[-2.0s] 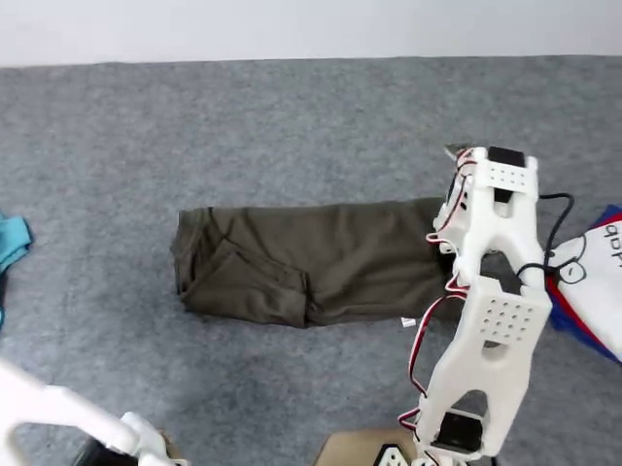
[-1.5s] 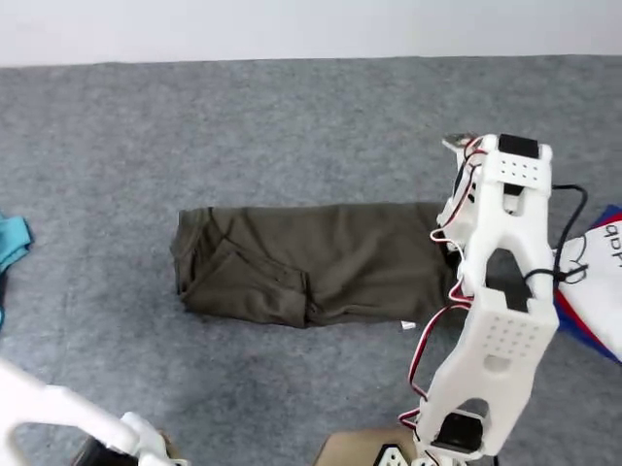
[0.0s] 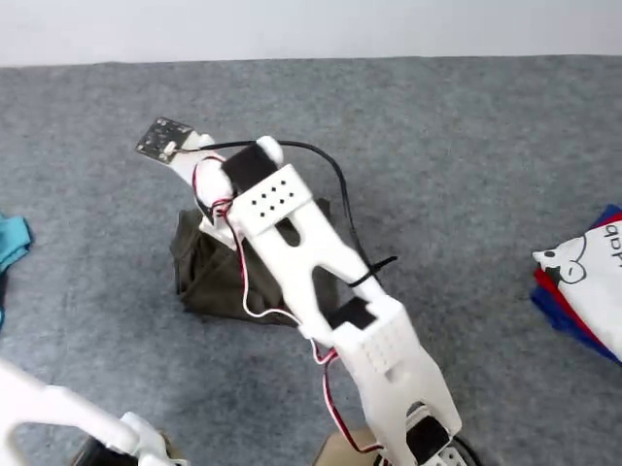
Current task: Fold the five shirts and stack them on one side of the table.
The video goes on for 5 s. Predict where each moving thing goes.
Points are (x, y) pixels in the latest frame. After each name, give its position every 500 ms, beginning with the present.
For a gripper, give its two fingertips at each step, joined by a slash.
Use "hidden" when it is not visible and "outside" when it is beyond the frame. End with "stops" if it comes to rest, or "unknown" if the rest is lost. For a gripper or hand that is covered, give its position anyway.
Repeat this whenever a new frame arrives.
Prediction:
left gripper: outside outside outside outside outside outside (49, 271)/(34, 268) (209, 225)/(191, 217) (227, 241)/(210, 226) (218, 274)/(208, 262) (204, 265)/(192, 253)
right gripper: (213, 227)/(219, 221) (196, 238)/(202, 231) (186, 244)/(193, 233) (210, 233)/(220, 220) (240, 232)/(252, 221) (209, 257)/(220, 240) (289, 204)/(308, 188) (447, 231)/(472, 219) (465, 275)/(492, 266) (468, 284)/(495, 275) (466, 284)/(494, 276)

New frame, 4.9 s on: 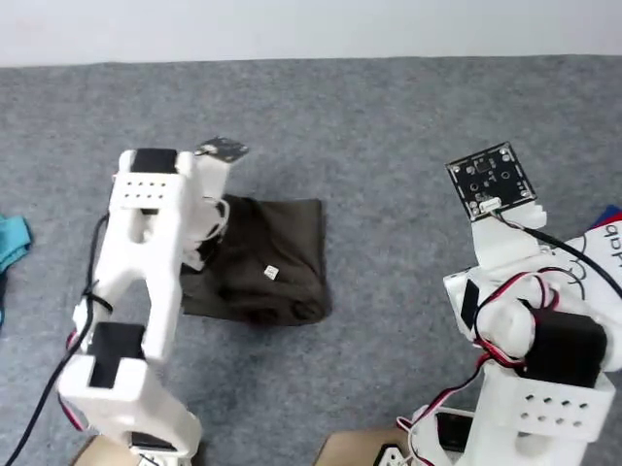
left gripper: (201, 259)/(190, 248) (214, 286)/(201, 274) (202, 274)/(188, 260) (198, 254)/(183, 238) (222, 239)/(199, 225) (216, 243)/(207, 238) (213, 254)/(194, 243) (213, 249)/(197, 239) (214, 244)/(199, 235) (212, 245)/(204, 241) (203, 259)/(196, 255)

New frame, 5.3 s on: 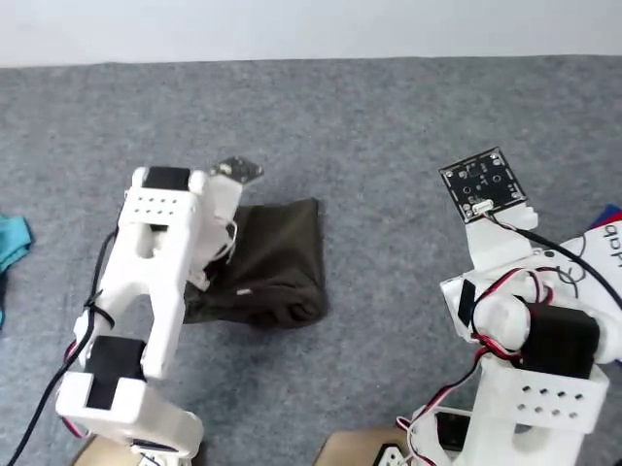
left gripper: (198, 280)/(191, 276) (194, 278)/(186, 274) (190, 276)/(182, 272) (184, 282)/(176, 278) (173, 318)/(166, 313) (168, 300)/(160, 296) (166, 247)/(158, 243) (172, 227)/(162, 223) (172, 218)/(157, 212) (171, 209)/(153, 201) (161, 229)/(140, 221)
right gripper: (462, 288)/(489, 280) (454, 285)/(480, 275) (446, 282)/(471, 271) (439, 280)/(463, 267) (437, 278)/(461, 265) (434, 274)/(458, 260) (434, 274)/(458, 260) (434, 274)/(458, 260) (434, 274)/(458, 260) (434, 274)/(458, 260) (413, 266)/(434, 252)

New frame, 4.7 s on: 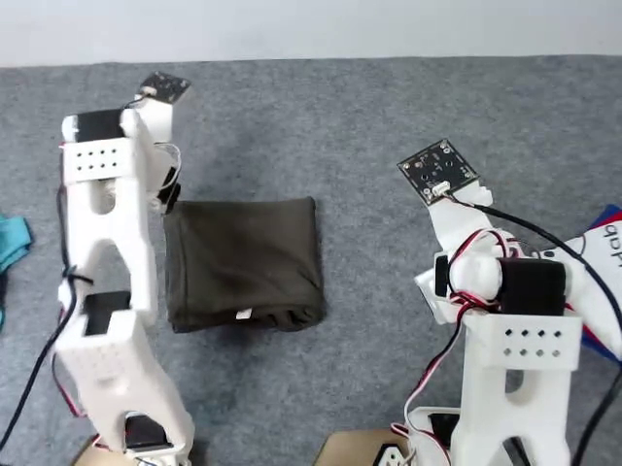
left gripper: (171, 206)/(151, 196) (154, 245)/(132, 238) (23, 303)/(4, 306) (17, 316)/(1, 319) stops
right gripper: (434, 274)/(458, 260) (398, 260)/(419, 247) (294, 289)/(310, 273) (260, 325)/(277, 304) (252, 298)/(268, 282) (255, 317)/(270, 301) (265, 277)/(282, 262) (276, 237)/(293, 223) (287, 196)/(304, 184) (302, 207)/(327, 198) (296, 244)/(337, 232)

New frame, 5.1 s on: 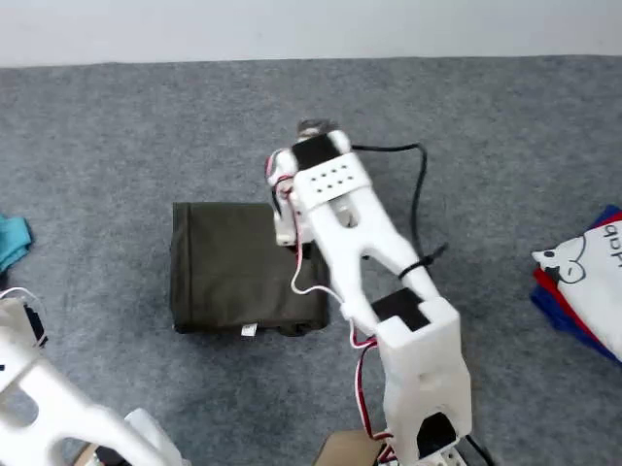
dark olive green shirt: (250, 266) (250, 266) (249, 266) (253, 268) (300, 259) (328, 242) (334, 225) (339, 212) stops
left gripper: (20, 317)/(2, 320) (20, 317)/(2, 320) (26, 317)/(5, 321) (28, 317)/(7, 322) (36, 320)/(13, 325) (43, 323)/(19, 329) (47, 327)/(23, 333) (51, 330)/(26, 336) stops
right gripper: (294, 252)/(338, 240) (275, 261)/(327, 250) (273, 264)/(318, 255) (284, 266)/(314, 257) (334, 250)/(355, 236) (367, 226)/(385, 210) (380, 208)/(395, 191) (391, 190)/(405, 174) (390, 169)/(417, 163) (359, 189)/(410, 194) (342, 191)/(403, 203)

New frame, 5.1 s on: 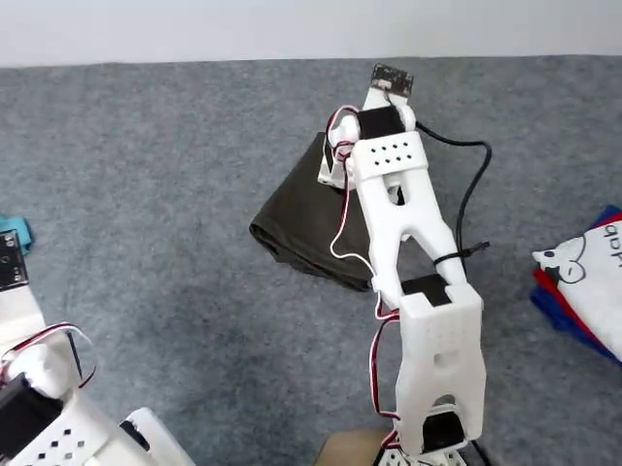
dark olive green shirt: (339, 212) (339, 212) (338, 209) (338, 207) (348, 210) (427, 186) (529, 172) (593, 207) (599, 233) (605, 258) (607, 266)
right gripper: (339, 190)/(401, 203) (340, 210)/(396, 216) (352, 209)/(385, 215) (361, 206)/(376, 209) (372, 201)/(386, 203) (441, 164)/(455, 167) (544, 154)/(556, 158) (612, 183)/(620, 188) outside outside outside

